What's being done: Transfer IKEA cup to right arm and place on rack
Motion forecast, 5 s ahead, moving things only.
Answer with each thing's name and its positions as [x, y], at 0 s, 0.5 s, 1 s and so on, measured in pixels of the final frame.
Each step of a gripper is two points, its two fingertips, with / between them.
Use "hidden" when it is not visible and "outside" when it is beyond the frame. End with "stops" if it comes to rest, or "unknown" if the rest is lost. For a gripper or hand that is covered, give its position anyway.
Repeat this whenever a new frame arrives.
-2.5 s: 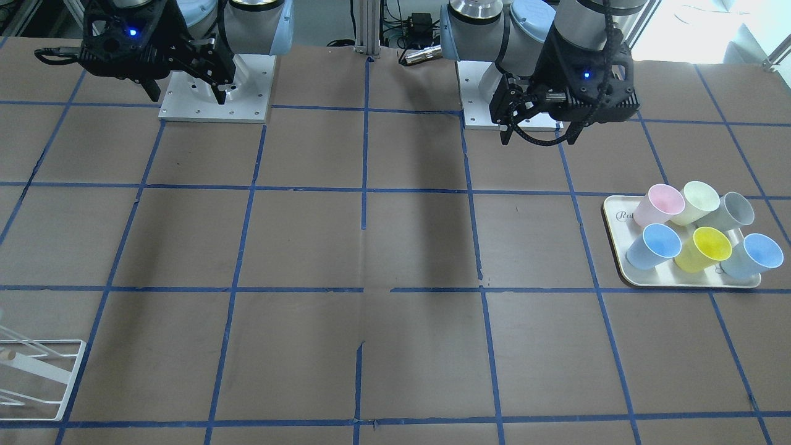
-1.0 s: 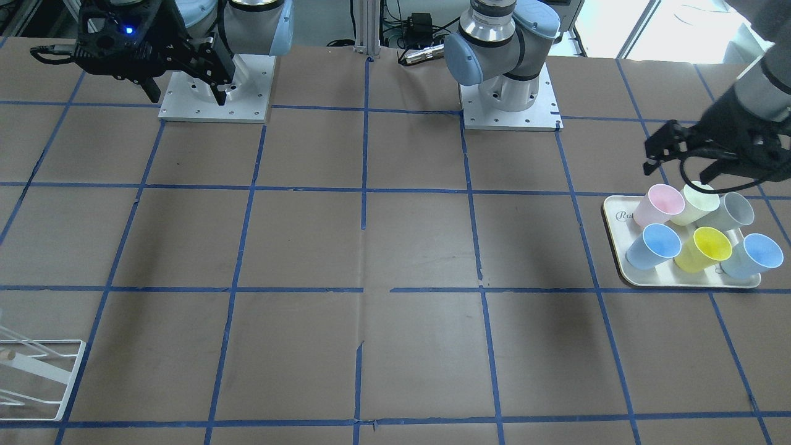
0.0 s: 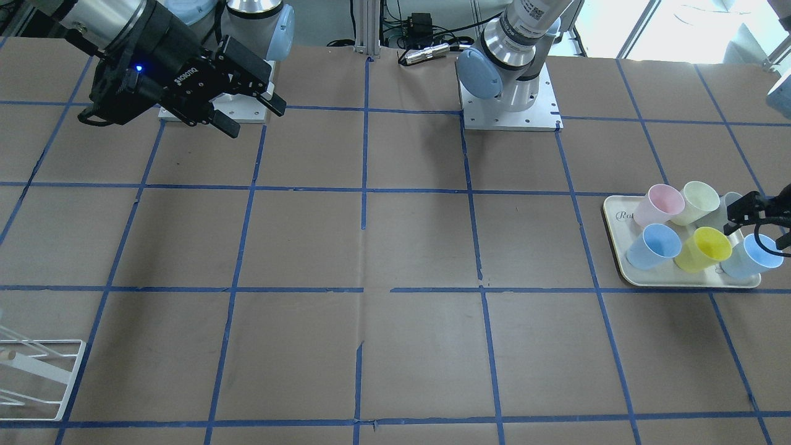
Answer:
yellow plastic cup: [703, 250] [703, 250] [703, 250] [703, 250] [703, 250] [703, 250] [703, 248] [702, 247] [698, 237] [685, 208] [673, 178]
robot's left gripper: [774, 249]/[727, 236] [759, 258]/[716, 244] [749, 260]/[708, 246] [747, 259]/[708, 245] [744, 256]/[706, 242] [740, 256]/[704, 243] [733, 257]/[704, 246] [724, 253]/[716, 249] [728, 249]/[726, 248] [742, 244]/[740, 243] [711, 200]/[710, 199]
robot's right gripper: [293, 112]/[258, 136] [321, 97]/[302, 133] [324, 90]/[311, 129] [325, 80]/[321, 124] [341, 64]/[337, 114] [356, 57]/[351, 108] [356, 60]/[351, 110] [356, 60]/[352, 109] [356, 57]/[352, 107] [356, 57]/[353, 105] [356, 64]/[354, 103]

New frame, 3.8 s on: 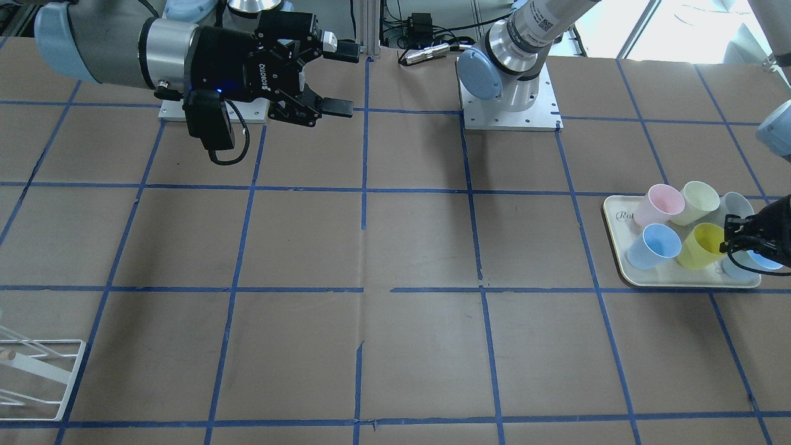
yellow plastic cup: [702, 246] [689, 217] [677, 187] [649, 160] [576, 137] [503, 115] [468, 104] [444, 96] [422, 89] stops
robot's left gripper: [725, 251]/[721, 249] [739, 247]/[738, 246] [730, 219]/[729, 218] [649, 154]/[649, 153] [576, 105]/[577, 104] [499, 122]/[500, 121] [464, 116]/[464, 115] [446, 109]/[446, 108] [431, 104]/[431, 102] stops
robot's right gripper: [356, 59]/[352, 108] [356, 54]/[353, 104] [356, 63]/[354, 105] [356, 56]/[355, 98] [367, 45]/[363, 94] [379, 41]/[373, 89] [382, 57]/[376, 100] [383, 78]/[377, 115] [392, 63]/[388, 101] [394, 61]/[390, 99] [400, 69]/[397, 95]

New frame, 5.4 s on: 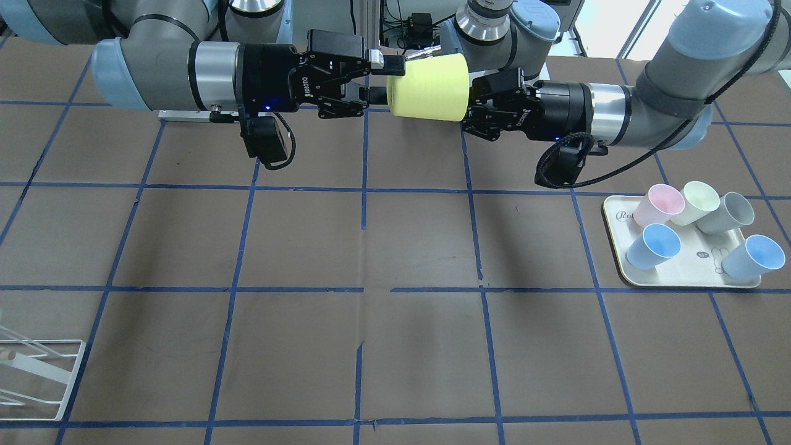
yellow plastic cup: [429, 88] [418, 95] [407, 102] [396, 109] [362, 141] [282, 169] [196, 196] [135, 224] [74, 252] [13, 280] [7, 290]
robot's left gripper: [429, 108]/[431, 98] [442, 114]/[447, 95] [472, 118]/[481, 97] [501, 109]/[513, 87] [506, 124]/[511, 103] [506, 163]/[487, 152] [558, 174]/[521, 174] [587, 164]/[538, 171] [573, 168]/[516, 174] [572, 178]/[515, 185] [566, 183]/[511, 189]
robot's right gripper: [400, 70]/[396, 95] [396, 71]/[393, 95] [390, 69]/[388, 93] [371, 85]/[364, 108] [336, 127]/[315, 141] [270, 161]/[241, 164] [171, 183]/[136, 181] [86, 210]/[46, 208] [46, 247]/[2, 248] [6, 256]/outside outside

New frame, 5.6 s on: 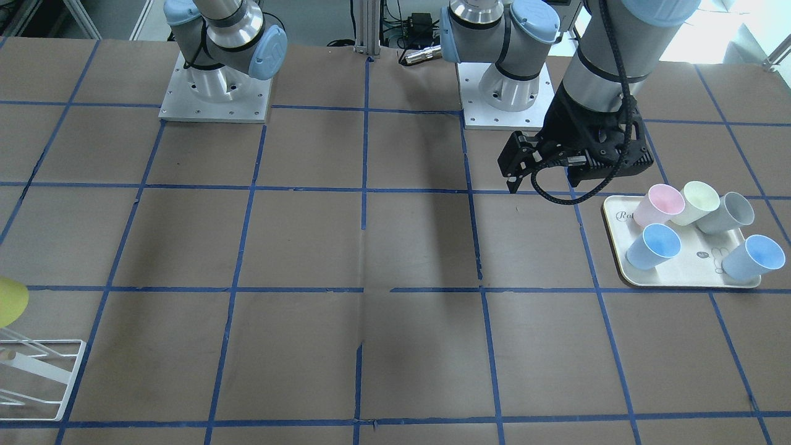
yellow plastic cup: [2, 300] [5, 307] [10, 315] [14, 320] [16, 323] [19, 326] stops
robot's left gripper: [568, 184]/[512, 190] [570, 185]/[514, 191] [574, 186]/[519, 192] [574, 185]/[520, 191] [575, 185]/[521, 191] [576, 184]/[521, 191] [576, 184]/[521, 191] [586, 185]/[532, 192] [592, 185]/[538, 192] stops
robot's right gripper: outside [0, 285]/outside [6, 293]/outside [16, 303]/outside [21, 309]/outside [17, 308]/outside [14, 267]/outside [103, 167]/[39, 165] [204, 119]/[145, 114] [221, 111]/[165, 105] [216, 105]/[158, 99]

